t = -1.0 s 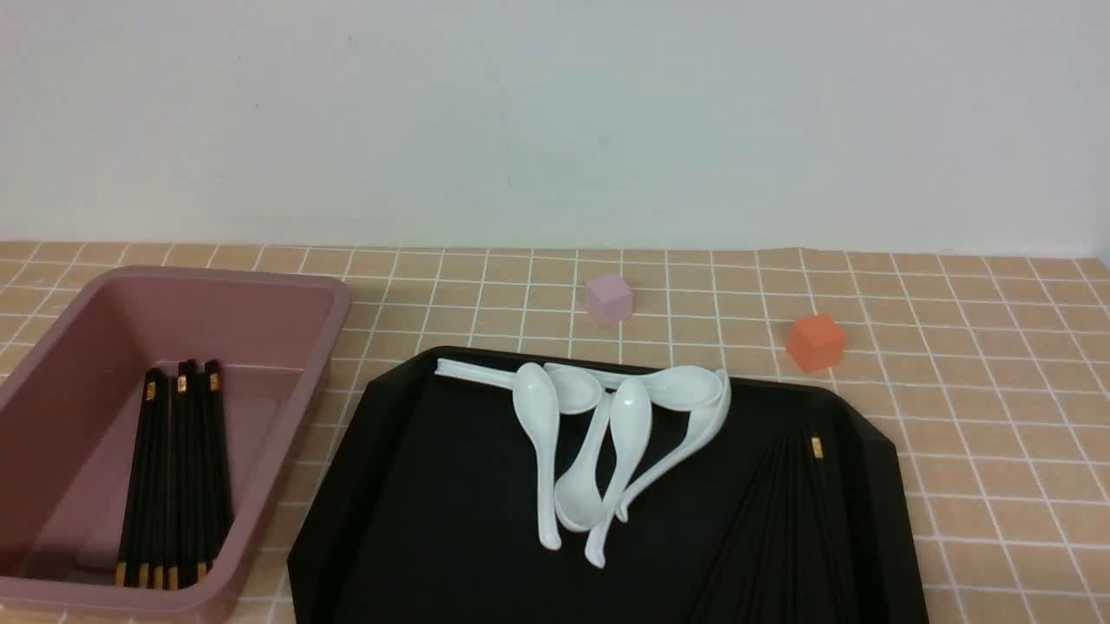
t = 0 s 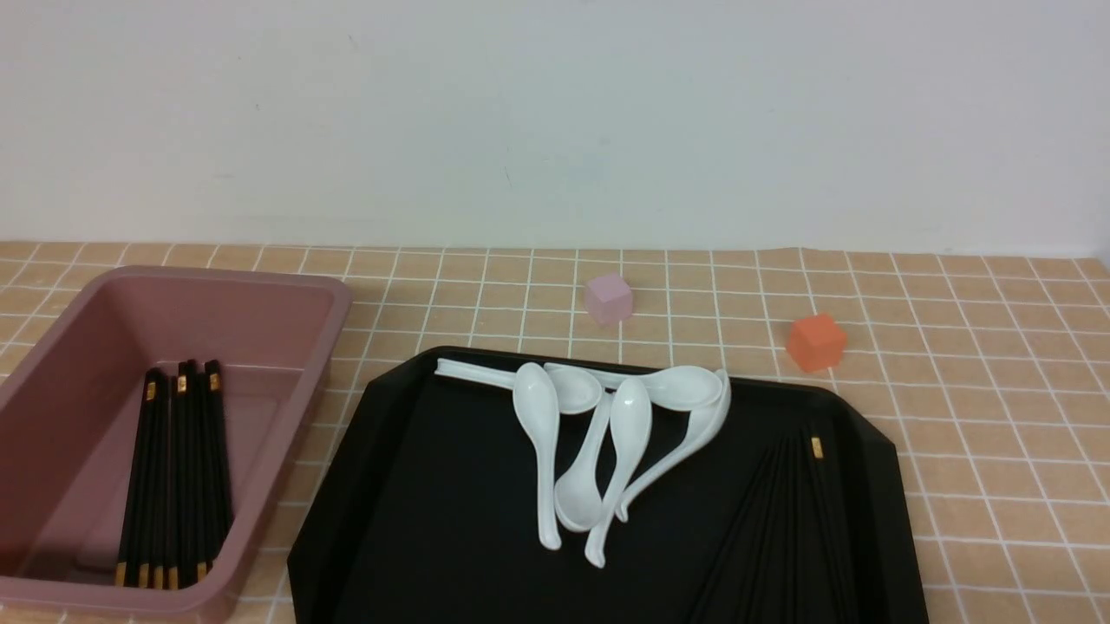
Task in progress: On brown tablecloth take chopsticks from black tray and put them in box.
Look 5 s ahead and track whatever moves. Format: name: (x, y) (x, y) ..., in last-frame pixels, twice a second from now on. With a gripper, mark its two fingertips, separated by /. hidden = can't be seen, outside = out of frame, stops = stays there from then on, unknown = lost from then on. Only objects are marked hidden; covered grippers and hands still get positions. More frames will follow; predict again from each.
black chopstick with gold band: (728, 546) (728, 546) (728, 546) (728, 546) (728, 546) hidden hidden hidden hidden (675, 421) (352, 353)
robot's right gripper: outside outside outside outside outside (639, 608)/(698, 616) outside outside outside (638, 473)/(658, 481) (239, 371)/(262, 371)

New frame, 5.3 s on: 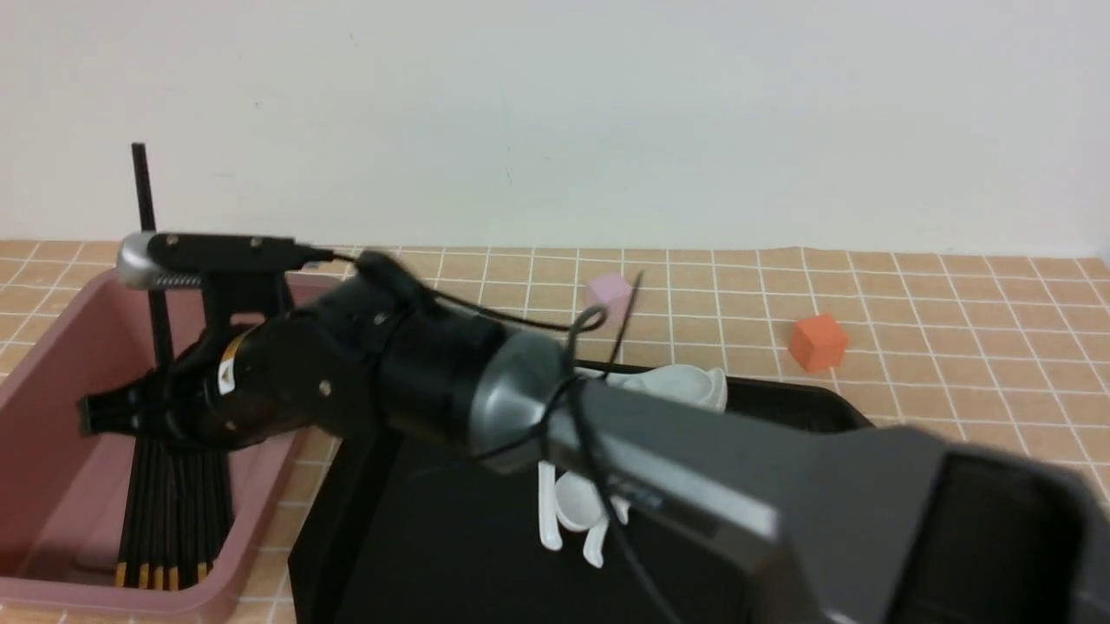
black chopstick with gold band: (158, 312) (160, 471) stops
robot's right gripper: (158, 418)/(182, 416) (191, 452)/(243, 436) (537, 203)/(537, 203) (904, 507)/(905, 506) outside outside (1080, 605)/(1085, 601) outside outside stops

